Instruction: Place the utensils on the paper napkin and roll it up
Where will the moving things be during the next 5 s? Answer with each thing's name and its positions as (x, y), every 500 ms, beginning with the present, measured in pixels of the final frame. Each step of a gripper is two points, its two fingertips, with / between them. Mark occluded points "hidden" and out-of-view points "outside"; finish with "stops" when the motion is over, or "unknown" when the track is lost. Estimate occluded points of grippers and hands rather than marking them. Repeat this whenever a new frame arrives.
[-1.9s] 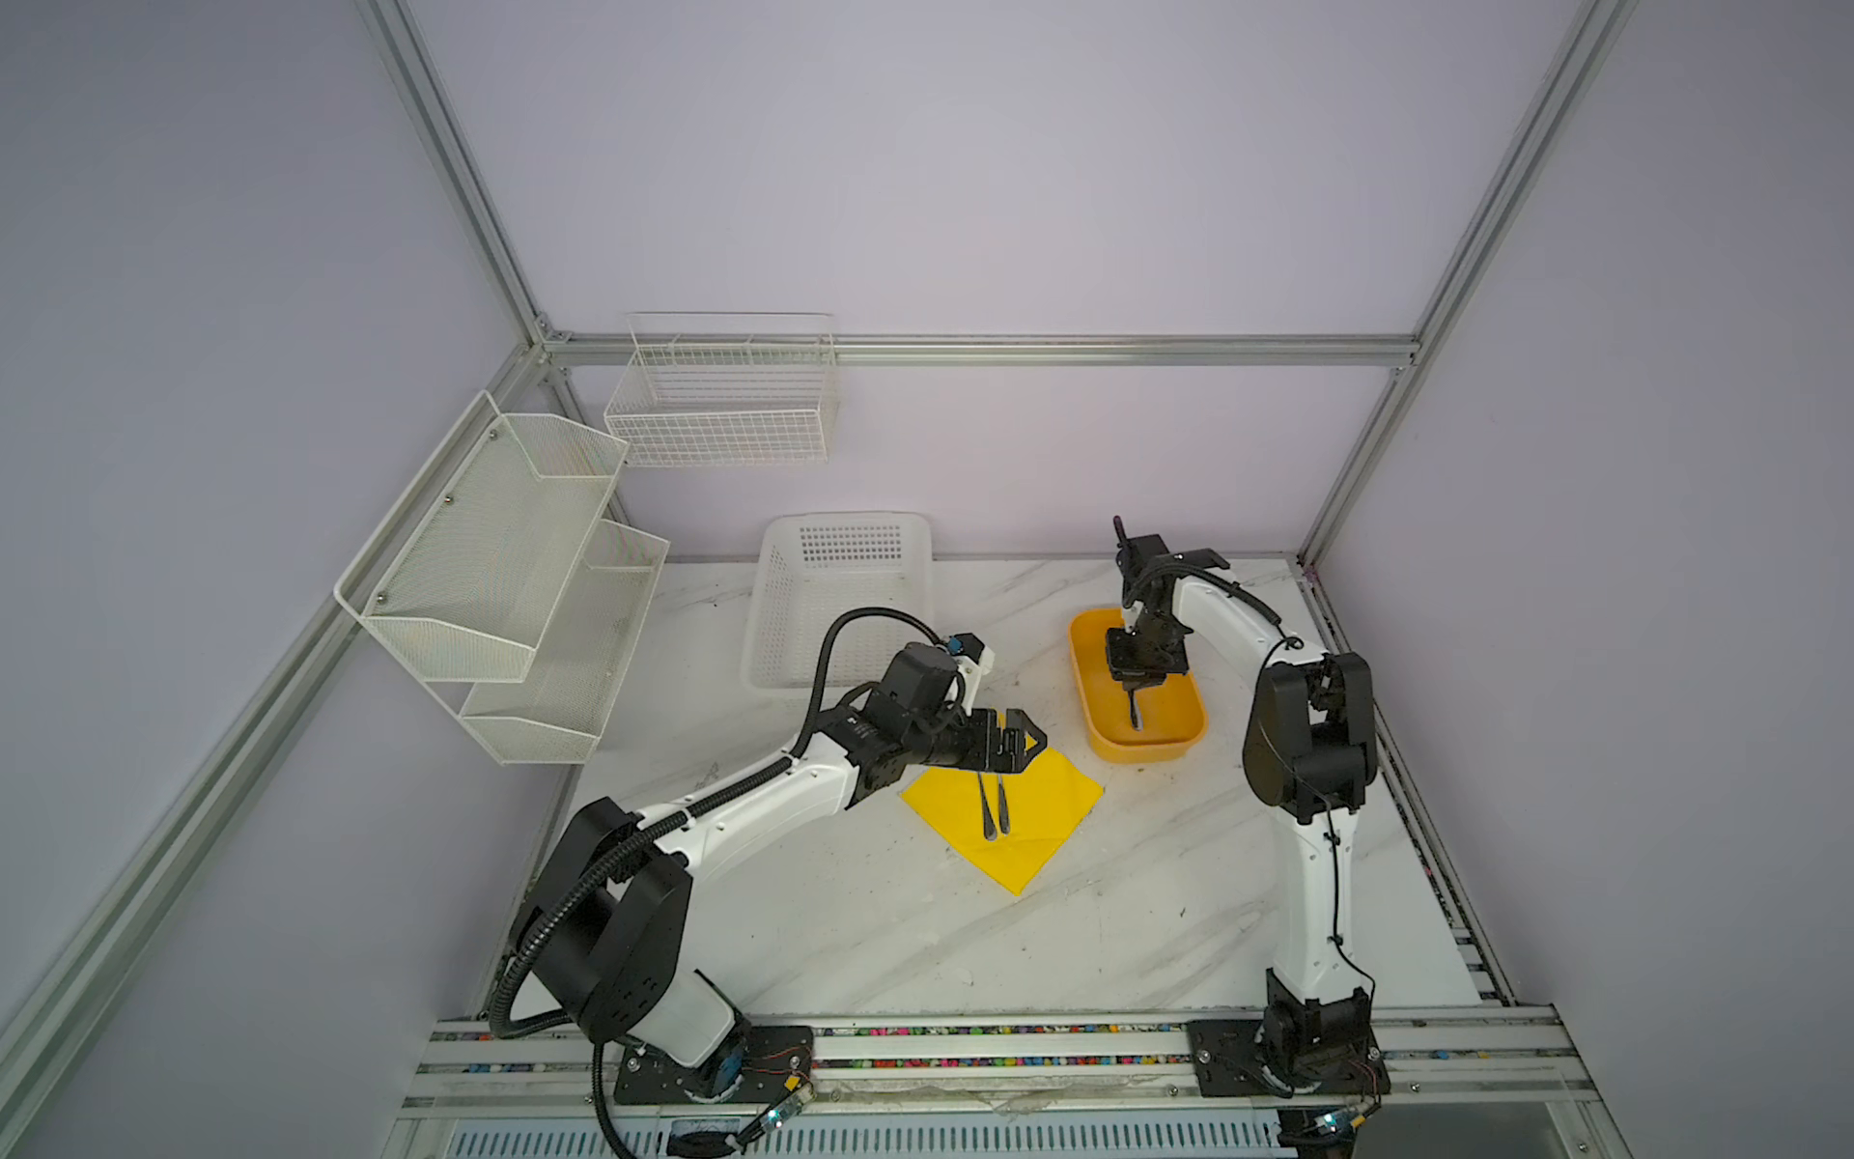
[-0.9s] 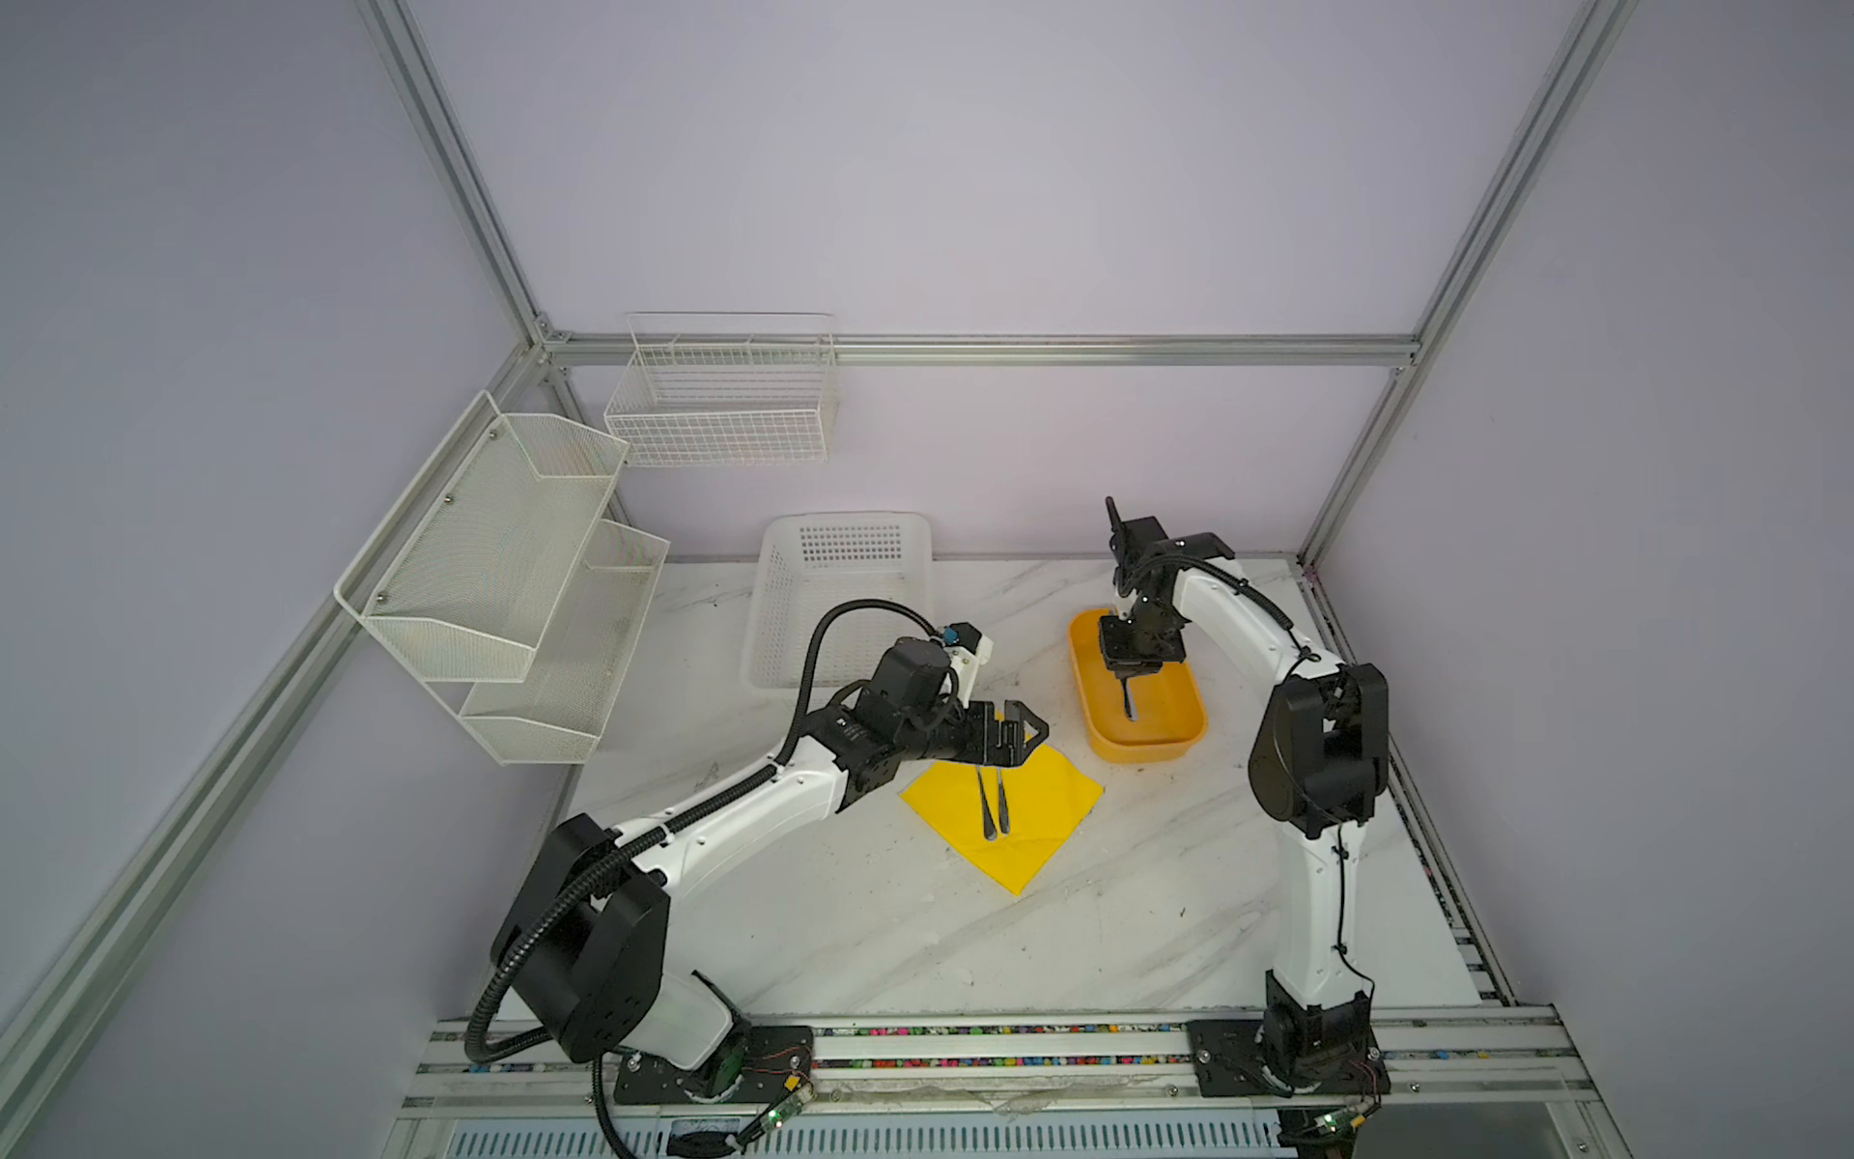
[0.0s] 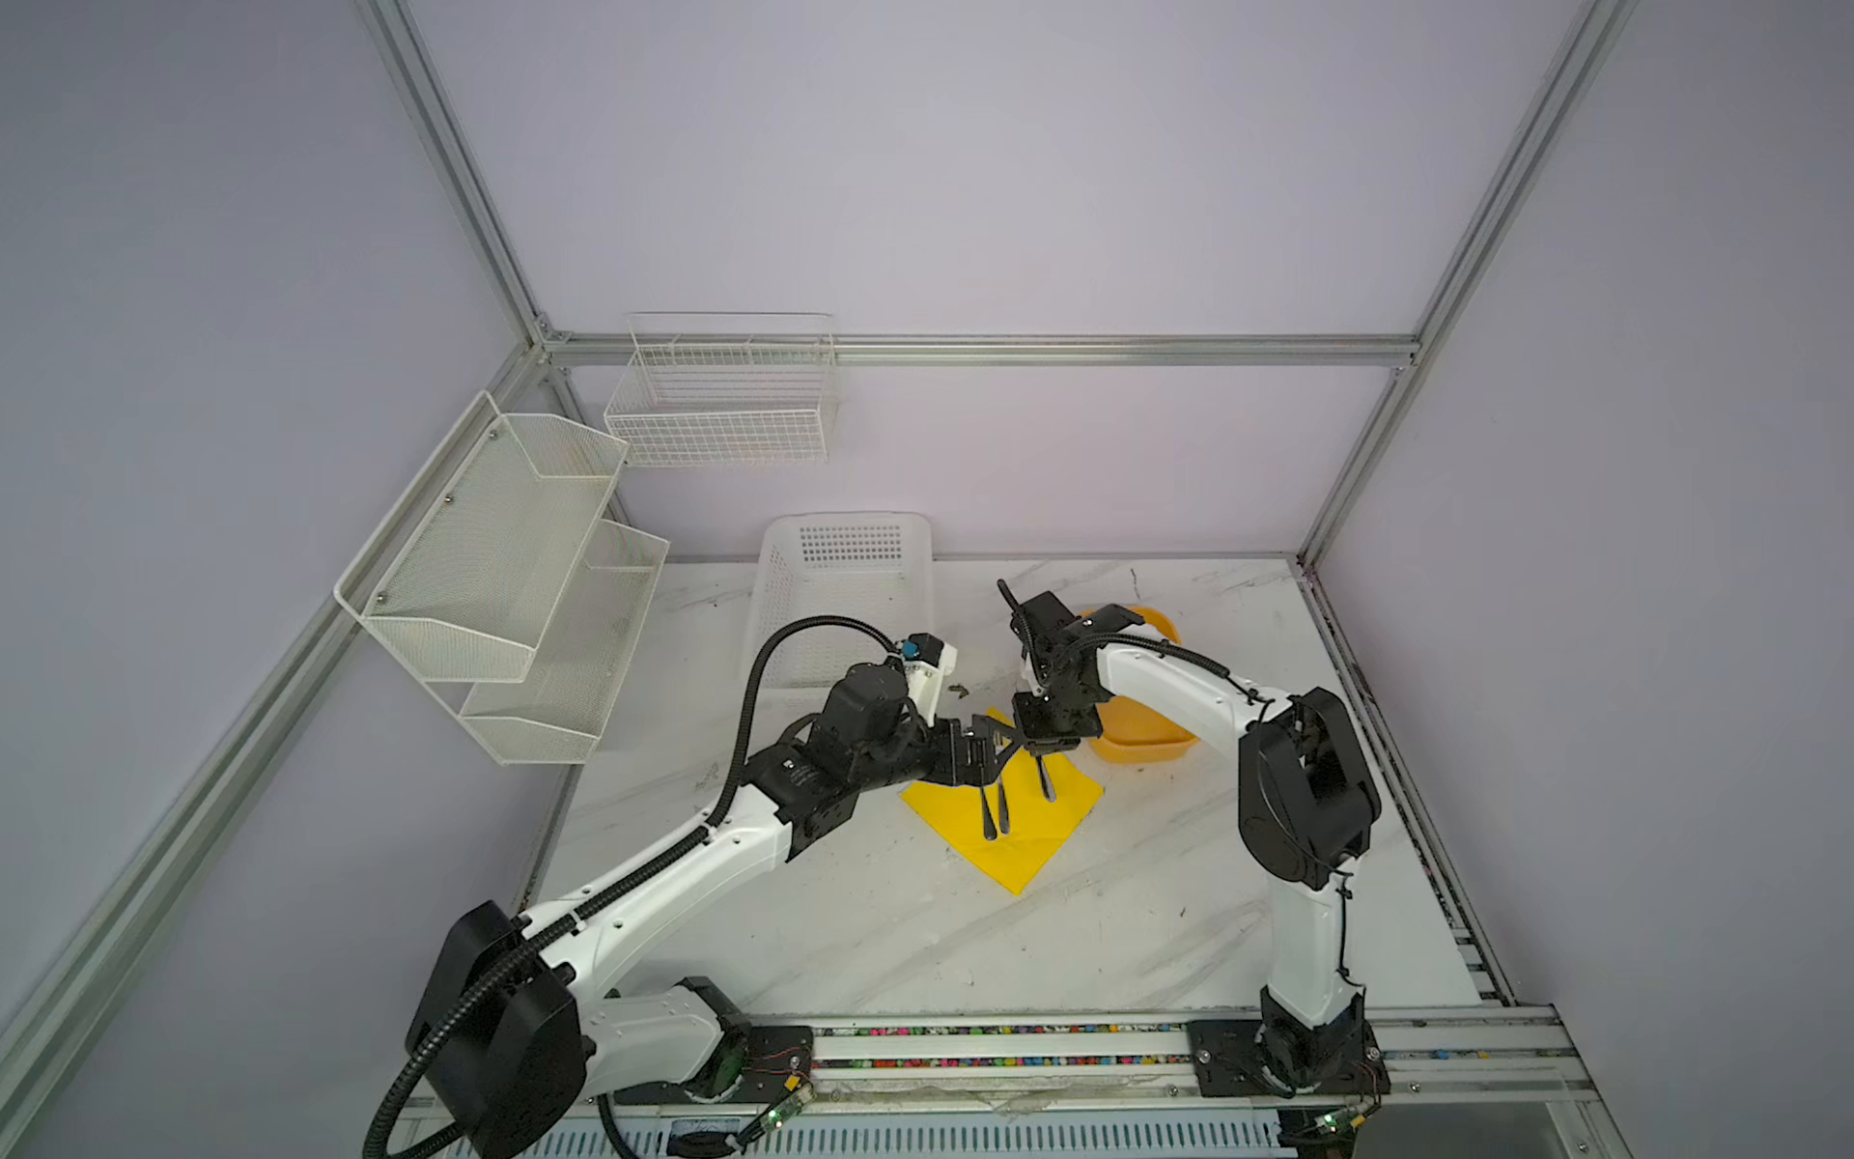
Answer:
robot's left gripper: (960, 731)/(1019, 737) (954, 735)/(1014, 740) (950, 735)/(1011, 741) (944, 736)/(1006, 740) (940, 753)/(1002, 757) (940, 757)/(1002, 760) (937, 758)/(999, 759) (936, 758)/(998, 759) (939, 763)/(1000, 757) (934, 811)/(995, 797) (928, 836)/(989, 821)
robot's right gripper: (1031, 751)/(1037, 750) (1014, 769)/(1020, 768) (1014, 778)/(1020, 778) (1010, 780)/(1017, 780) (1008, 781)/(1018, 781) (1007, 781)/(1018, 781) (1006, 780)/(1018, 781) (1006, 767)/(1024, 769) (1061, 729)/(1079, 730) (1052, 770)/(1072, 772) (1039, 860)/(1057, 870)

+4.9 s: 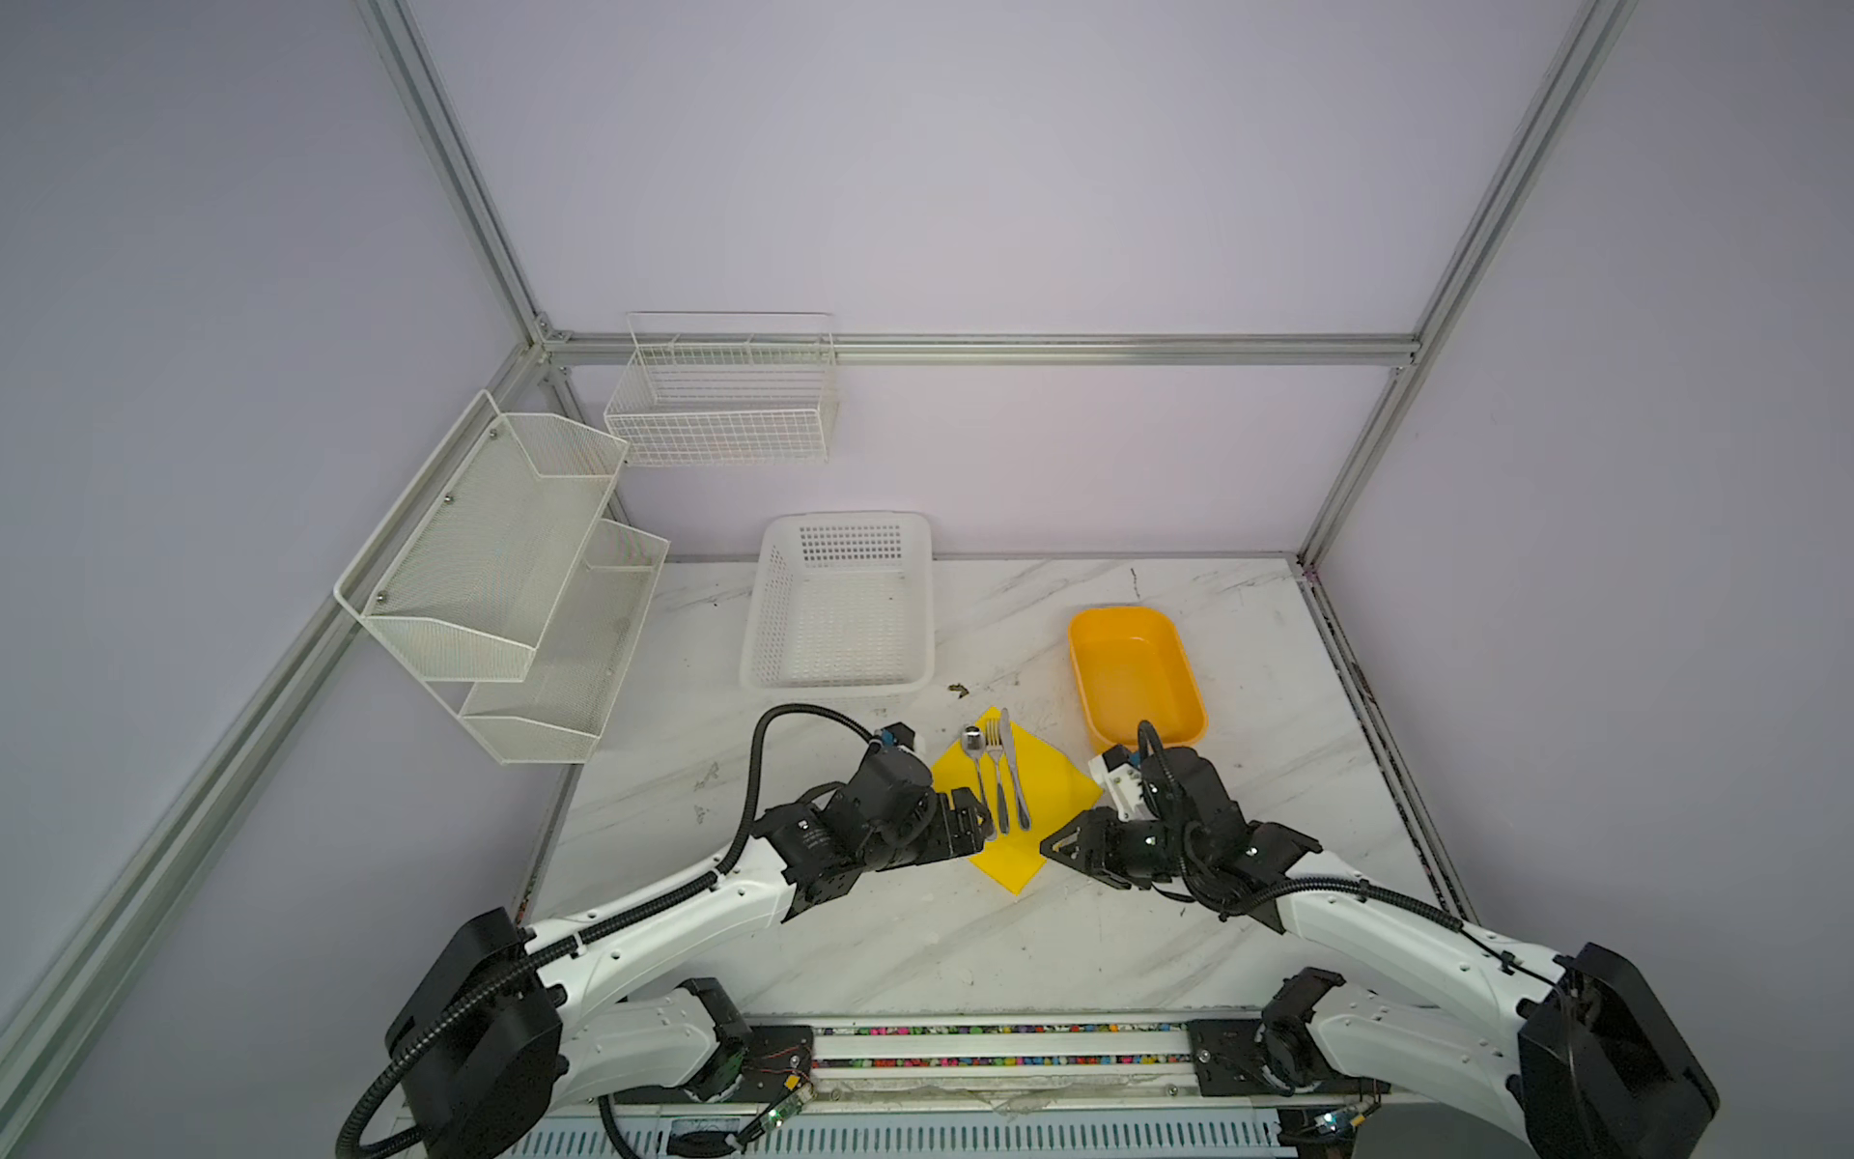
robot's left gripper: (928, 833)/(989, 818) (936, 850)/(994, 835) (944, 862)/(1000, 844) (941, 861)/(998, 842) (927, 857)/(986, 839) (937, 864)/(991, 851) (983, 839)/(1005, 835) stops
robot's right gripper: (1041, 848)/(1058, 857) (1024, 885)/(1042, 899) (1015, 890)/(1033, 906) (996, 875)/(1013, 892) (984, 839)/(1003, 855) (1001, 804)/(1020, 821) (1013, 812)/(1027, 823) (1018, 816)/(1030, 826) (1036, 815)/(1049, 823) stops

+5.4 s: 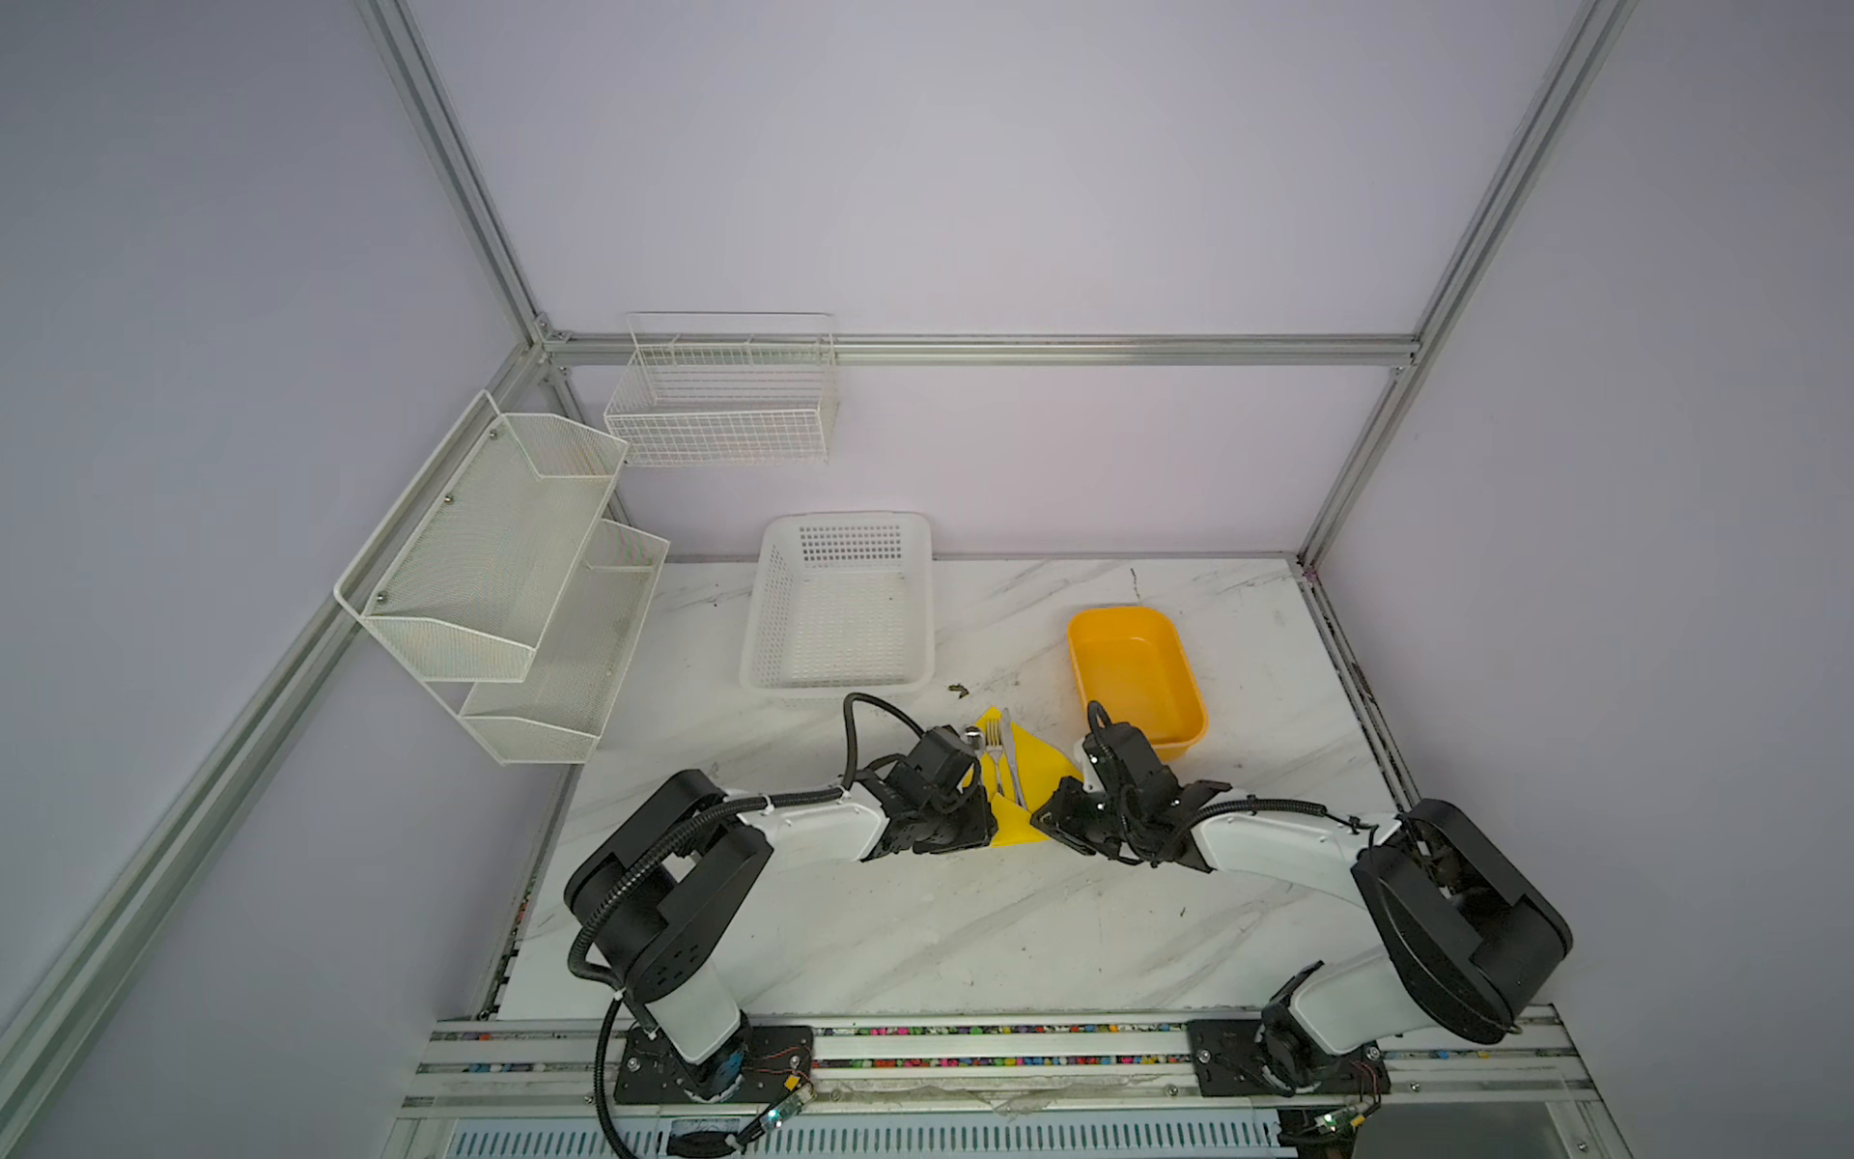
robot's left gripper: (978, 832)/(997, 828) (974, 822)/(997, 817) (976, 829)/(996, 824) (962, 843)/(987, 836) (963, 831)/(990, 828) (1017, 827)/(1035, 826) (1020, 832)/(1037, 832) (1020, 833)/(1037, 832) (1029, 819)/(1045, 818) stops
robot's right gripper: (1033, 819)/(1043, 825) (1036, 826)/(1047, 831) (1036, 826)/(1046, 831) (1036, 826)/(1047, 831) (1036, 825)/(1046, 830) (1042, 821)/(1052, 826) (1074, 753)/(1084, 759) (1129, 735)/(1141, 742) (1089, 792)/(1105, 807) (1077, 816)/(1093, 833) (1068, 815)/(1082, 833)

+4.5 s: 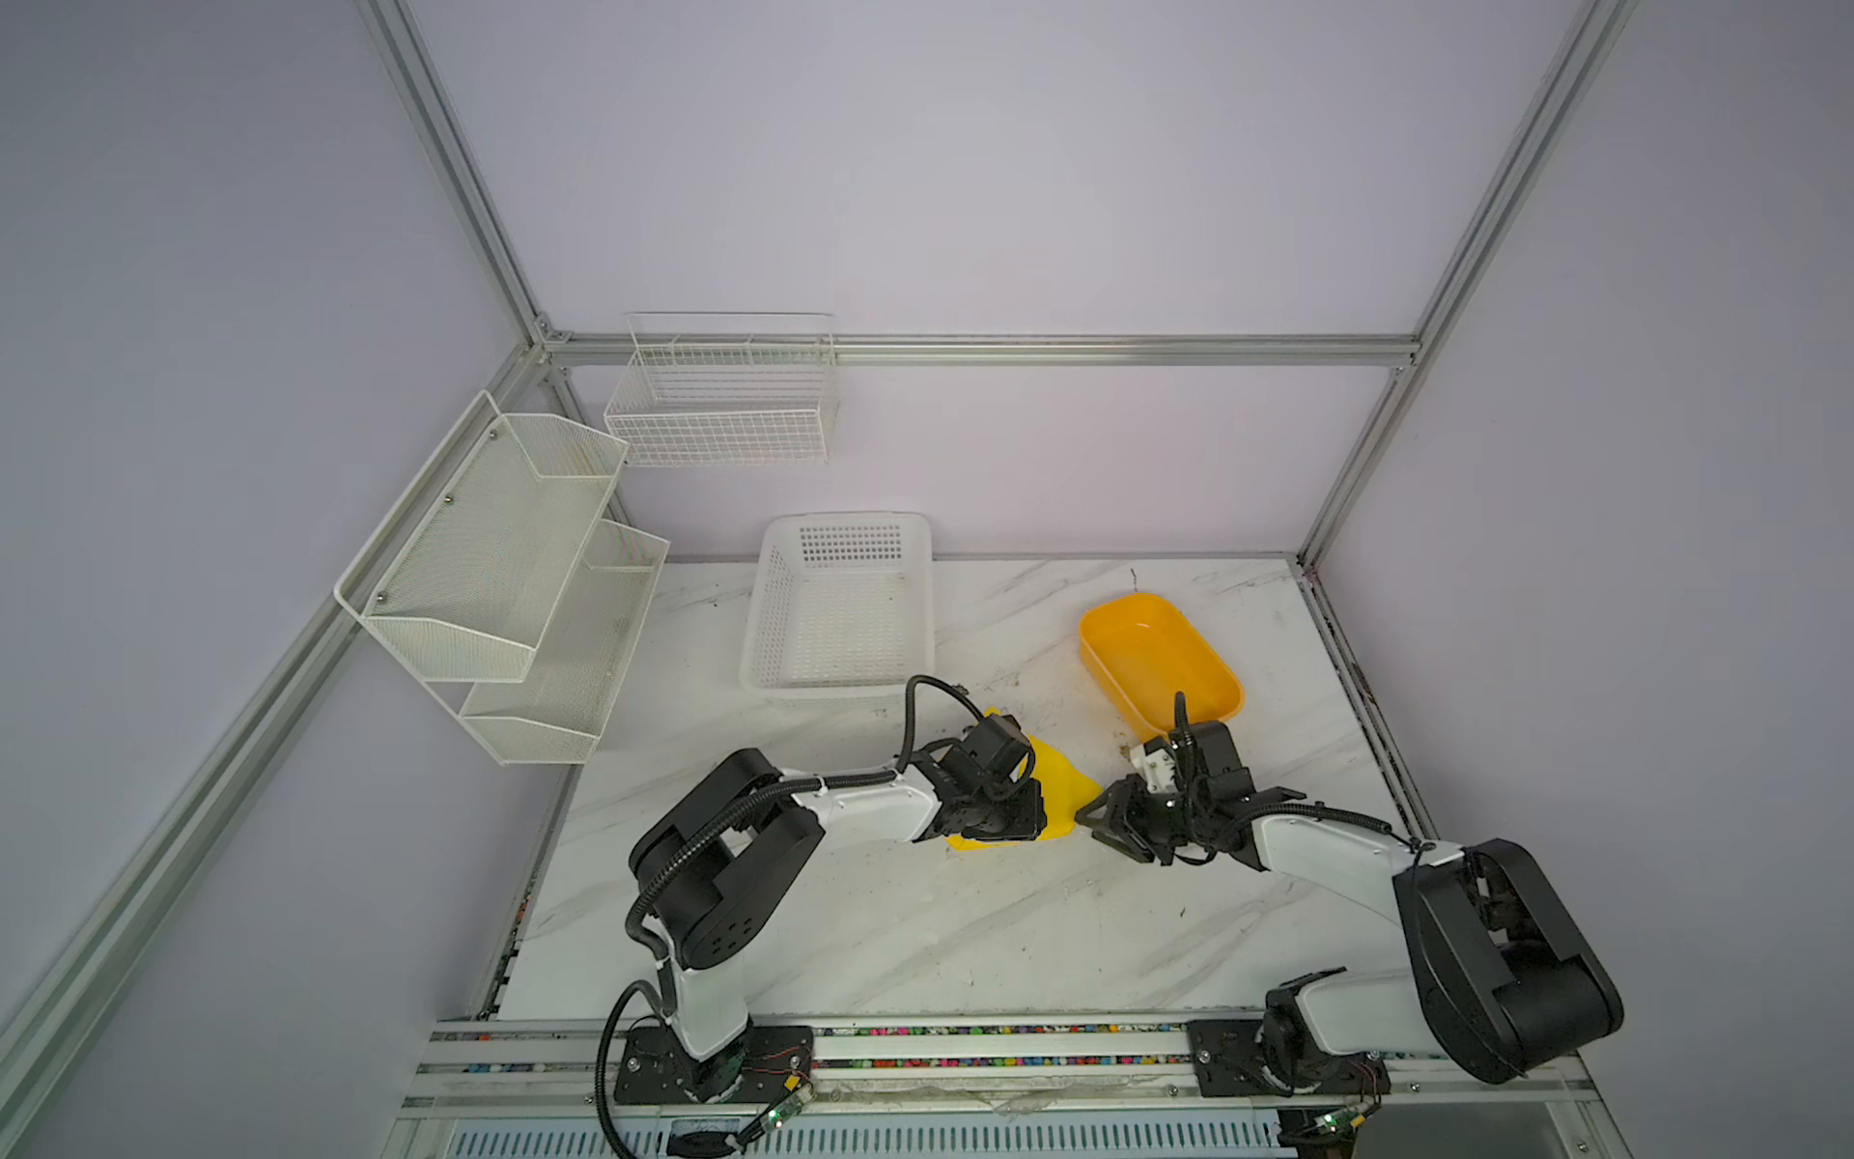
robot's right gripper: (1077, 816)/(1093, 833) (1068, 815)/(1082, 833) (1059, 807)/(1072, 827) (1054, 789)/(1065, 809) (1049, 783)/(1059, 802) (1052, 813)/(1064, 833) (1047, 801)/(1057, 819) (1042, 770)/(1051, 783) (1045, 791)/(1053, 799) stops

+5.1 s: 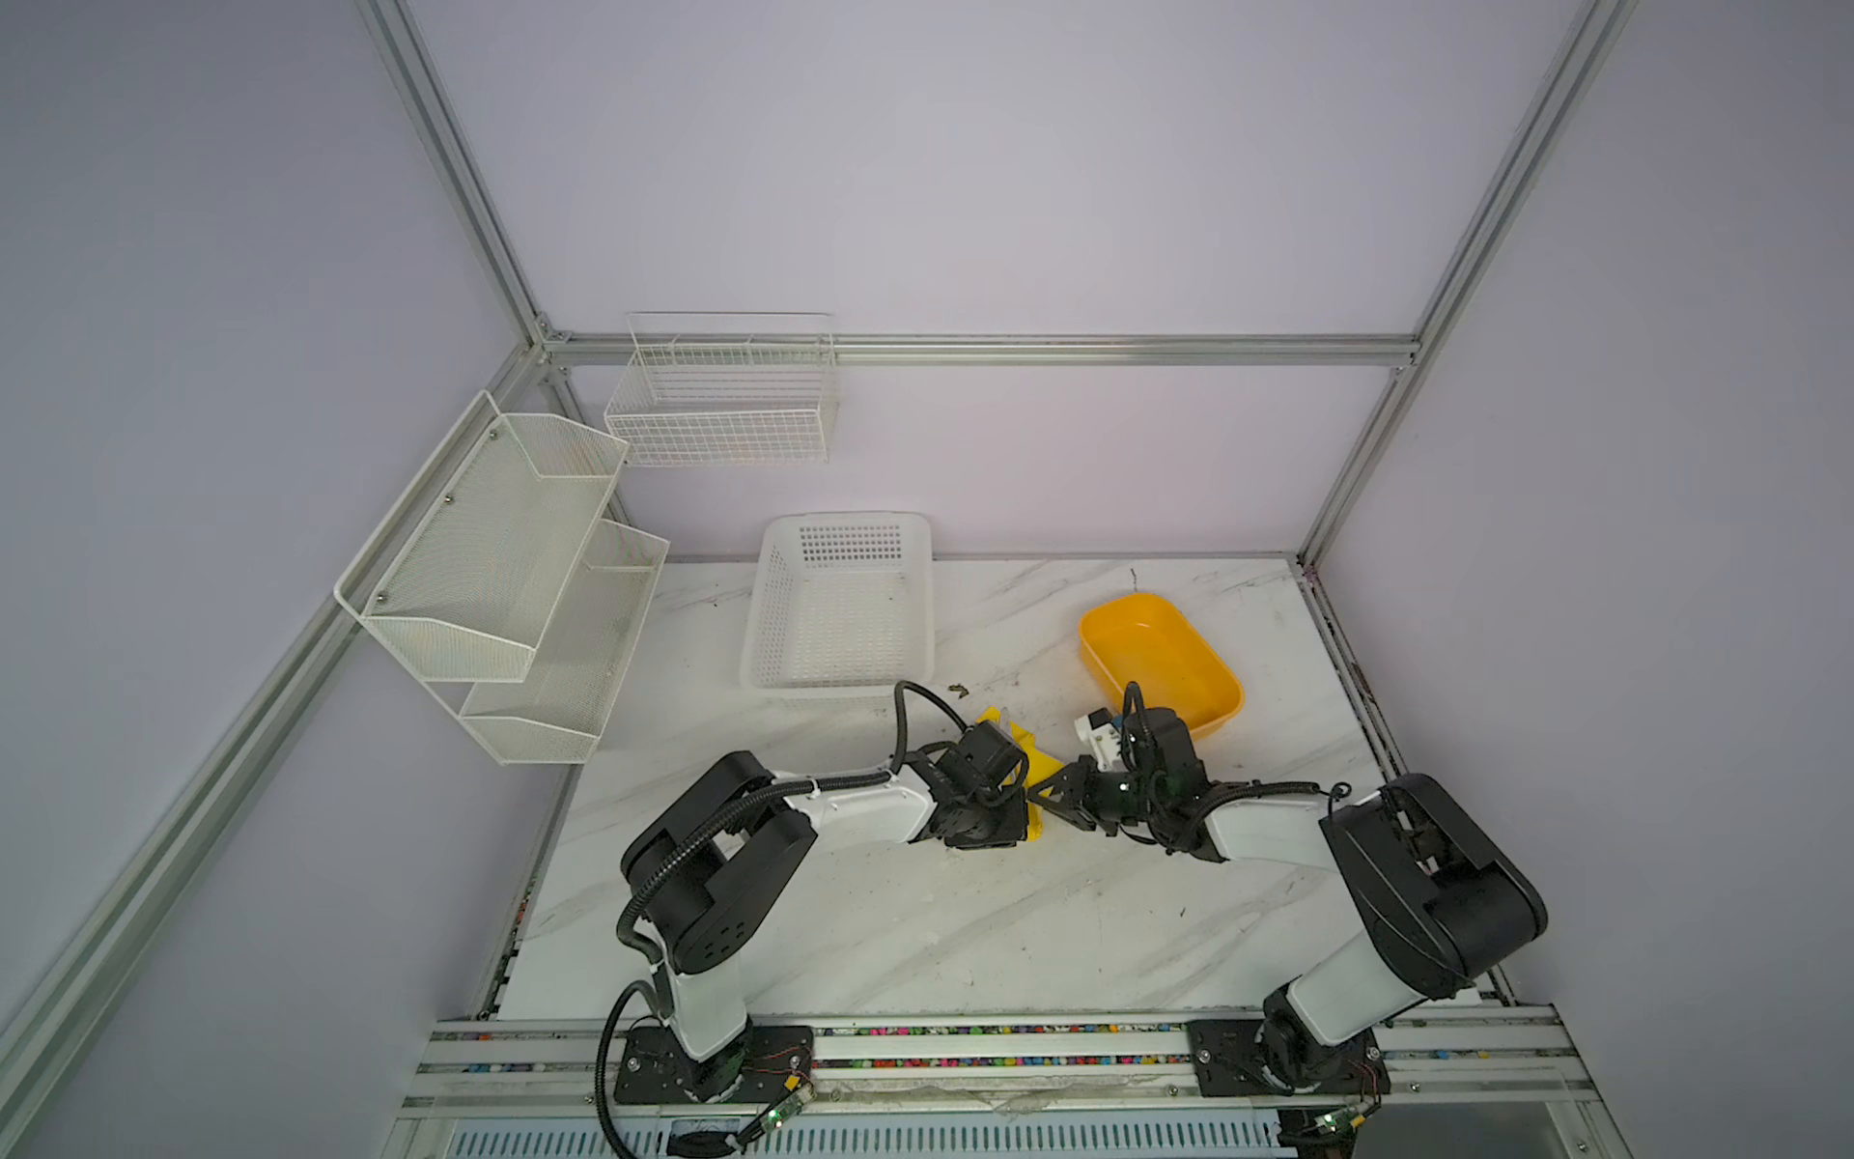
robot's left gripper: (1010, 831)/(1020, 830) (987, 809)/(1007, 804) (964, 771)/(1006, 750) (965, 797)/(1013, 772) (970, 793)/(1010, 771) (984, 786)/(992, 781) (988, 771)/(991, 769) (987, 780)/(988, 779) (977, 781)/(979, 781) (975, 782)/(991, 775) (978, 781)/(1000, 770)
robot's right gripper: (1028, 794)/(1033, 799) (1010, 788)/(1018, 793) (1000, 799)/(1014, 806) (992, 806)/(1007, 815) (986, 802)/(1002, 811) (988, 802)/(1002, 810) (1032, 772)/(1049, 781) (1037, 792)/(1052, 800) (1027, 794)/(1042, 801) (1016, 800)/(1032, 809) (1010, 799)/(1027, 807)

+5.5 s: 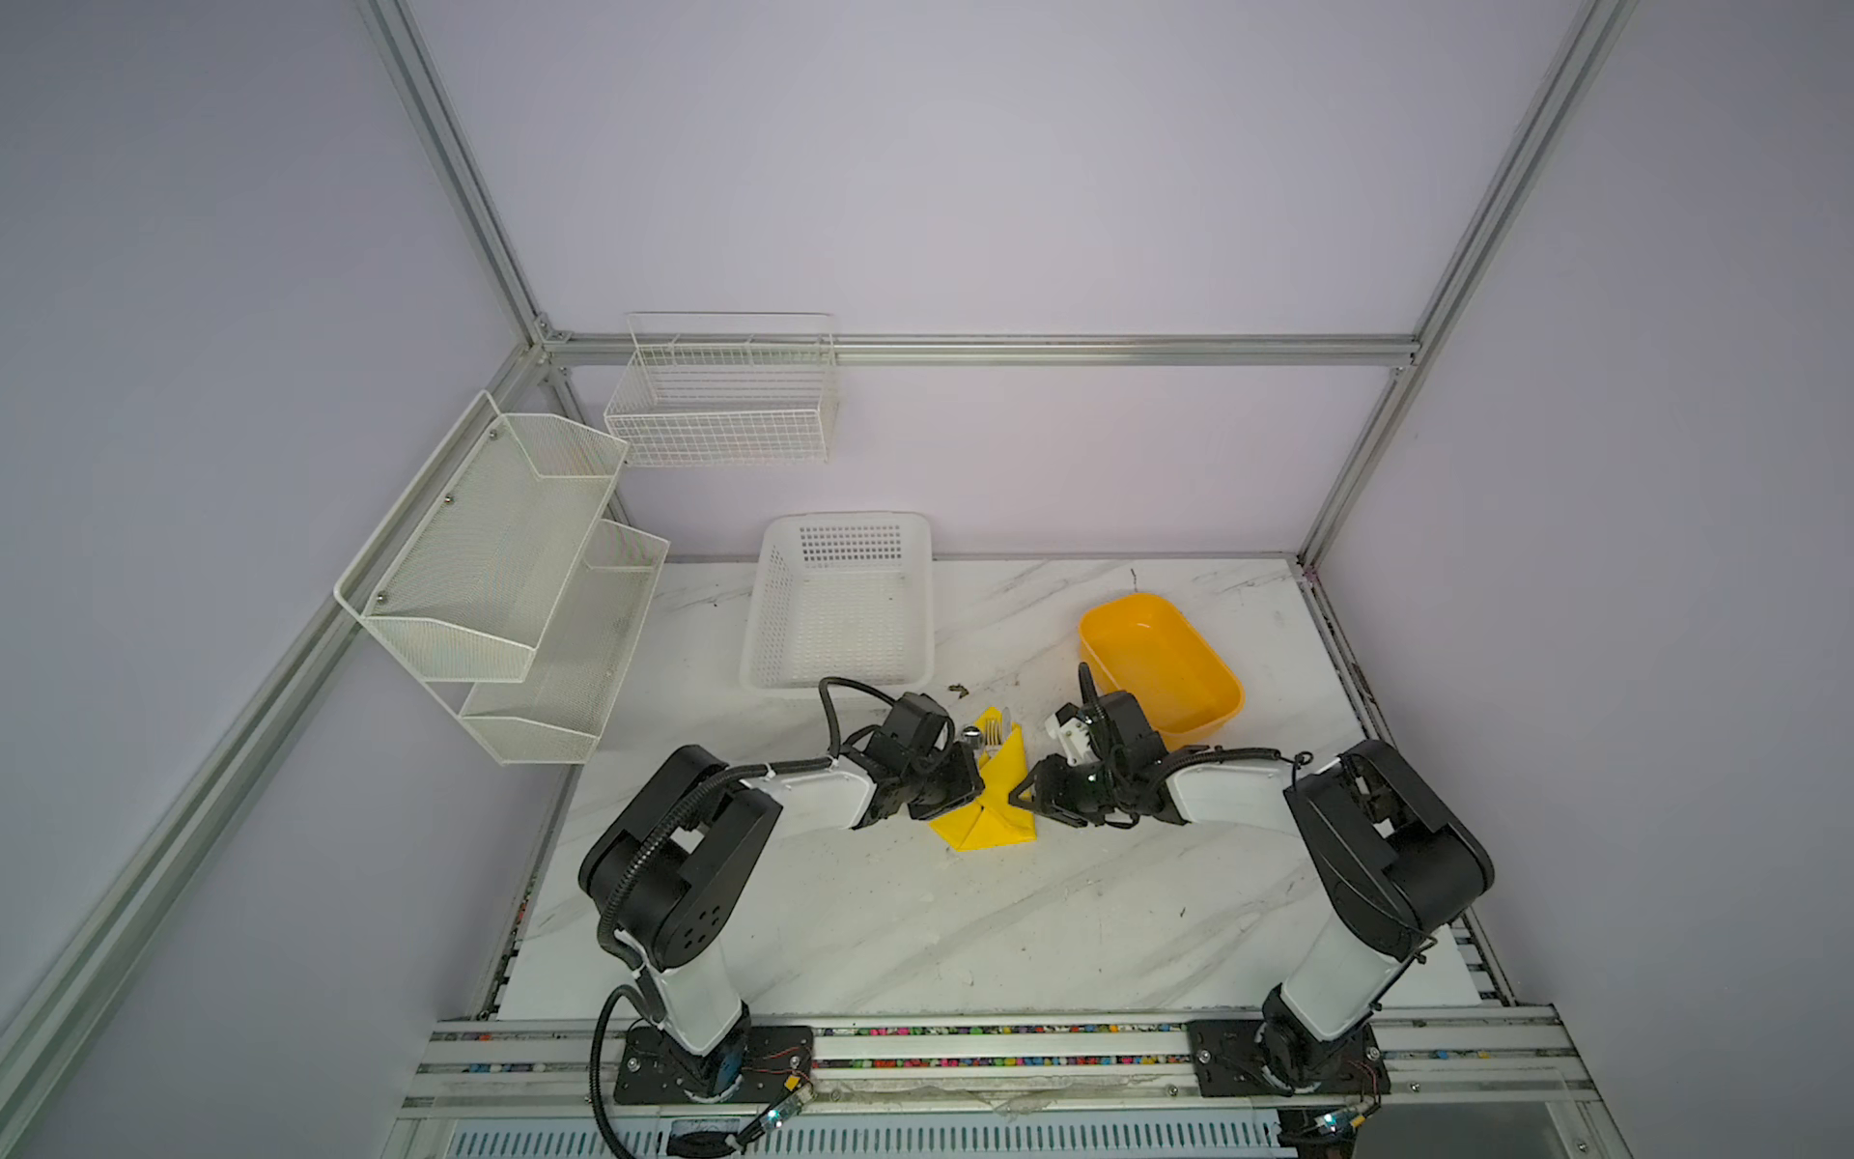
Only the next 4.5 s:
robot's right gripper: (1011, 799)/(1028, 806) (1024, 791)/(1041, 798) (1027, 796)/(1041, 801) (1022, 802)/(1026, 803) (1018, 826)/(1022, 828) (1015, 824)/(1018, 826) (1010, 842)/(1013, 843) (1012, 825)/(1016, 826) stops

